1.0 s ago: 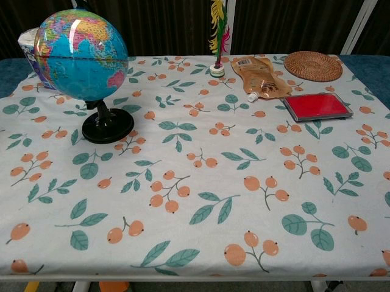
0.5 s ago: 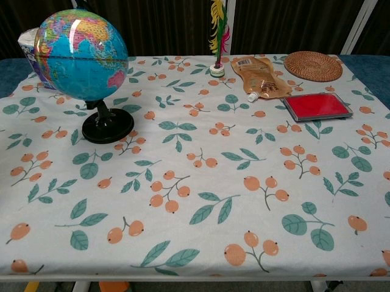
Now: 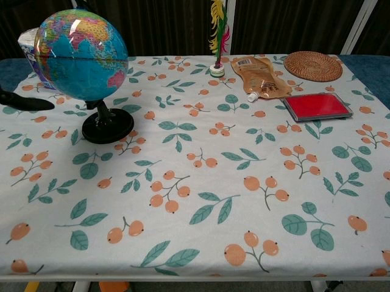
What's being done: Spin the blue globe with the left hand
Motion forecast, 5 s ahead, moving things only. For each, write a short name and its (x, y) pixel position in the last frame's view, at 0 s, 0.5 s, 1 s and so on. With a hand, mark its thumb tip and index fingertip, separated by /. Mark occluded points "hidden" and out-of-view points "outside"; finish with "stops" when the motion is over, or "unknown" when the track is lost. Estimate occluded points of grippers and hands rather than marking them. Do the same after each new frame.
left robot hand: (54, 106)/(68, 1) (73, 111)/(104, 15) (63, 115)/(93, 20) (44, 116)/(70, 21) (23, 116)/(43, 21) (21, 103)/(35, 2) (73, 110)/(102, 12) (74, 114)/(103, 19) (54, 114)/(78, 19) (26, 111)/(44, 15) (24, 103)/(40, 3)

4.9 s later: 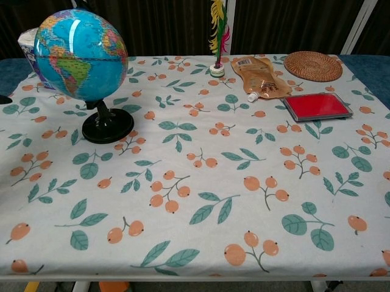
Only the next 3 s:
blue globe on black stand: (86, 67) (86, 67) (82, 67) (87, 67) (63, 68) (81, 66) (92, 65)
left robot hand: (12, 101)/(24, 1) (74, 113)/(102, 14) (65, 114)/(90, 19) (42, 113)/(61, 16) outside outside outside

